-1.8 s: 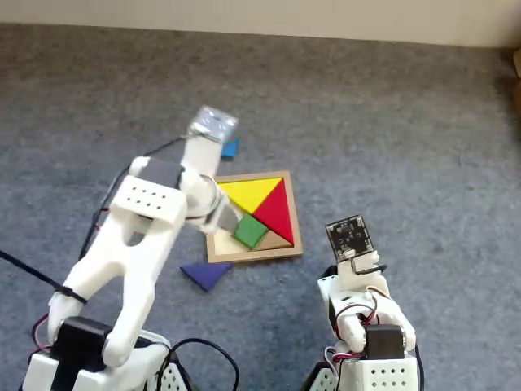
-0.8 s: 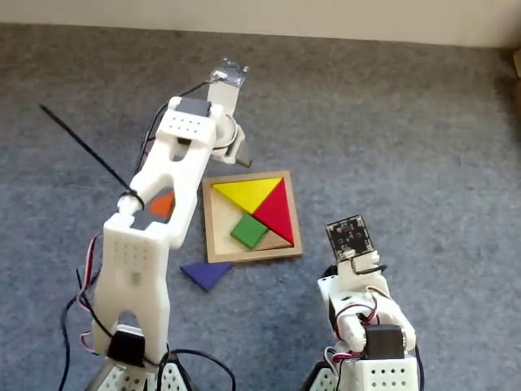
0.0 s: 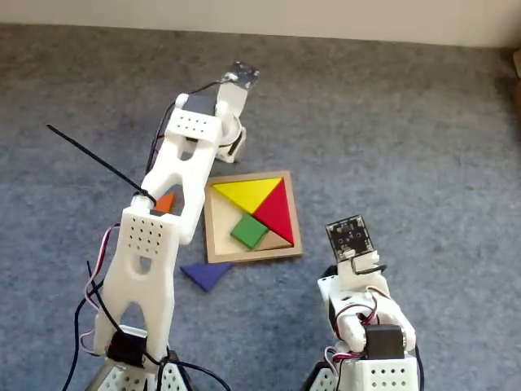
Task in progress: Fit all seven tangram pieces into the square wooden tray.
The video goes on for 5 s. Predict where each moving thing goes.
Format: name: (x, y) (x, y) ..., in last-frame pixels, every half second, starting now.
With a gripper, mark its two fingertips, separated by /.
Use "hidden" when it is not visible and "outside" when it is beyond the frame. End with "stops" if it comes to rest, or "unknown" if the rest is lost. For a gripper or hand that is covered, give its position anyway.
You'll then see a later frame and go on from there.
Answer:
small blue triangle: hidden hidden (183, 166) (165, 169) (162, 169) (162, 169) (163, 169) (166, 168) (166, 170) (159, 172) (152, 175)
left gripper: (217, 156)/(234, 161) (198, 161)/(216, 166) (178, 165)/(195, 169) (154, 164)/(174, 167) (146, 166)/(178, 174) (147, 172)/(180, 183) (153, 167)/(181, 176) (159, 166)/(182, 172) (159, 167)/(181, 174) (151, 170)/(176, 179) (144, 174)/(171, 184)

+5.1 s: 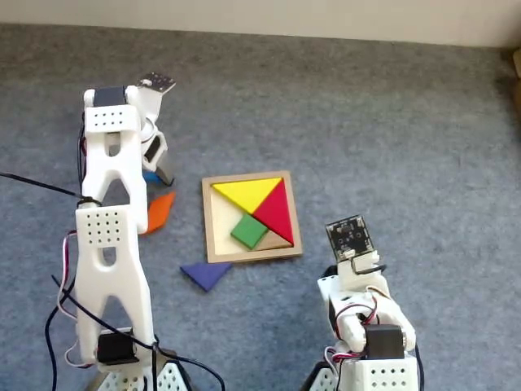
small blue triangle: (151, 175) (151, 175) (152, 177) (168, 183) (183, 190) (199, 197) (218, 207) (222, 208) (225, 208) stops
left gripper: (142, 174)/(170, 185) (143, 174)/(168, 185) (147, 174)/(167, 184) (164, 182)/(182, 190) (180, 191)/(198, 197) (197, 199)/(214, 203) (216, 208)/(233, 209) (214, 209)/(235, 205) (214, 210)/(240, 203) (212, 212)/(244, 204) (204, 213)/(228, 206)

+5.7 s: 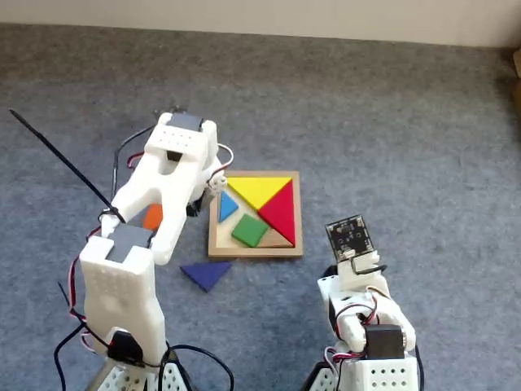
small blue triangle: (226, 206) (231, 207) (238, 209) (245, 211) stops
orange parallelogram: (157, 213) (157, 213) (157, 213) hidden (157, 214) (156, 214) (155, 214) (151, 216) (154, 215) (188, 203) (232, 204)
left gripper: (192, 214)/(205, 209) (208, 208)/(219, 204) (222, 207)/(232, 204) (227, 209)/(237, 206) (212, 207)/(226, 206) (179, 208)/(201, 212) (147, 209)/(177, 218) (145, 212)/(166, 218) (149, 211)/(162, 215) (182, 201)/(195, 204) (225, 202)/(239, 203)

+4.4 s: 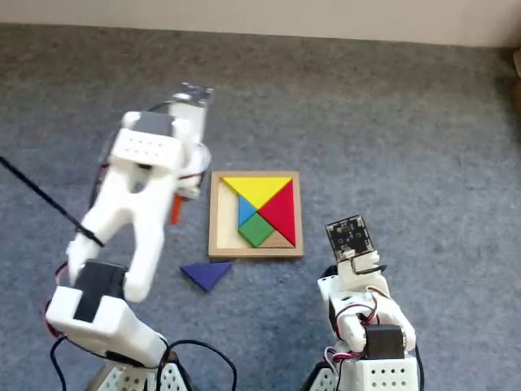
orange parallelogram: (177, 204) (232, 201) (232, 213) (221, 208) (221, 208) (221, 208) (222, 207) (226, 203) (229, 196) stops
left gripper: (171, 201)/(184, 204) (225, 200)/(239, 202) (225, 207)/(239, 209) (201, 195)/(216, 196) (201, 195)/(216, 197) (204, 196)/(219, 197) (198, 207)/(212, 208) (203, 210)/(216, 211) (208, 201)/(221, 202) (208, 197)/(221, 197) (210, 195)/(223, 195)

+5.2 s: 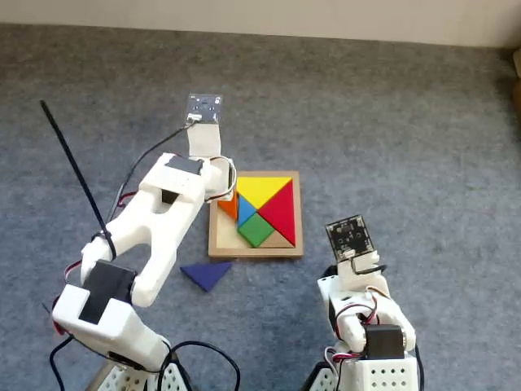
left gripper: (212, 195)/(224, 195) (215, 202)/(227, 203) (209, 220)/(222, 221) (191, 253)/(209, 261) (184, 274)/(205, 294) (192, 272)/(208, 296) (201, 274)/(211, 293) (204, 275)/(215, 293) (221, 255)/(231, 272) (225, 244)/(235, 261) (227, 236)/(237, 253)

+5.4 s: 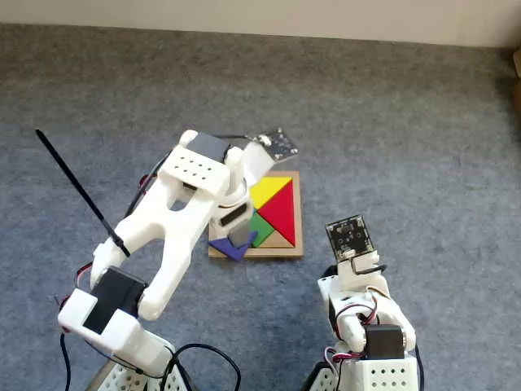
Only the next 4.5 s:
purple triangle: (234, 245) (236, 244) (232, 220) (229, 223) (228, 231) (228, 236) (229, 239) (227, 243) stops
left gripper: (229, 230)/(239, 247) (213, 239)/(221, 255) (199, 227)/(209, 235) (199, 218)/(209, 222) (204, 223)/(215, 228) (203, 234)/(213, 239) (195, 248)/(207, 253) (193, 247)/(204, 252) (194, 239)/(205, 244) (196, 253)/(207, 258)

